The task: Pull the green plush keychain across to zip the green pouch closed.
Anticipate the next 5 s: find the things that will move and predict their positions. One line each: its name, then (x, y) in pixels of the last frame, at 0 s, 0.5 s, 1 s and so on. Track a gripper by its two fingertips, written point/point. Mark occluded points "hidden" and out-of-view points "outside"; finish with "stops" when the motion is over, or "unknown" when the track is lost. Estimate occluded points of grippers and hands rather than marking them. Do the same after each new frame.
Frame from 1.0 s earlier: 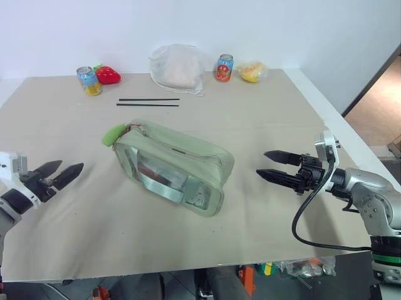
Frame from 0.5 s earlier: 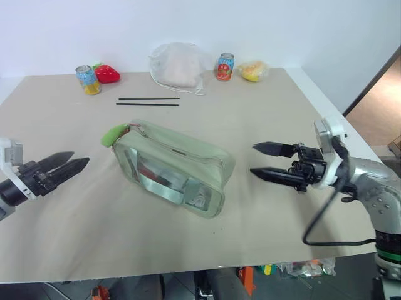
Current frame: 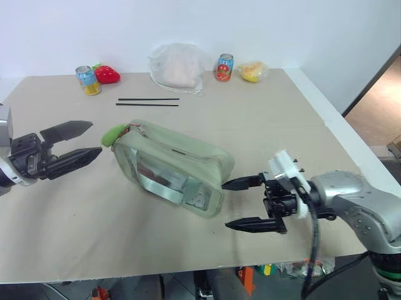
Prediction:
green zippered pouch: (174, 167) (174, 167) (174, 160) (167, 157) (166, 157) (166, 157) (166, 157) (165, 157) (162, 158) (162, 158) (165, 165)
green plush keychain: (114, 135) (114, 135) (112, 141) (105, 143) (104, 143) (105, 144) (133, 132) (149, 126) (144, 127) (144, 127) (142, 136)
left gripper: (93, 124)/(103, 148) (96, 127)/(107, 151) (73, 119)/(83, 133) (83, 133)/(92, 145) (100, 139)/(108, 151) (103, 146)/(106, 148) (131, 134)/(136, 143) (133, 127)/(140, 138) (91, 150)/(99, 157) (117, 157)/(120, 161) (119, 167)/(122, 169)
right gripper: (221, 186)/(225, 224) (221, 176)/(216, 194) (229, 163)/(226, 167) (222, 158)/(219, 161) (221, 159)/(218, 163) (221, 159)/(218, 163) (220, 160)/(217, 164) (219, 161)/(216, 164) (216, 161)/(214, 165) (216, 161)/(214, 165) (219, 156)/(216, 167)

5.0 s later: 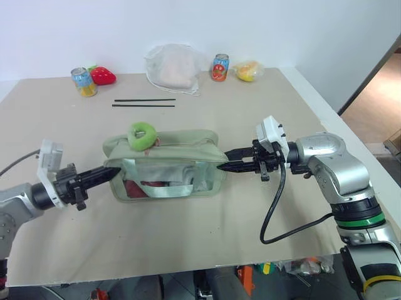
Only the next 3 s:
green zippered pouch: (165, 165) (171, 166) (175, 166) (177, 166) (177, 166) (182, 164) (179, 163)
green plush keychain: (142, 136) (148, 138) (150, 138) (152, 136) (152, 134) (239, 110) (237, 166)
left gripper: (119, 167)/(122, 169) (125, 169)/(128, 171) (130, 168)/(132, 170) (132, 167)/(135, 169) stops
right gripper: (219, 156)/(216, 167) (207, 128)/(206, 149) (175, 125)/(177, 151) (146, 121)/(150, 150) (152, 133)/(150, 140) (243, 98)/(241, 104) (240, 169)/(240, 173)

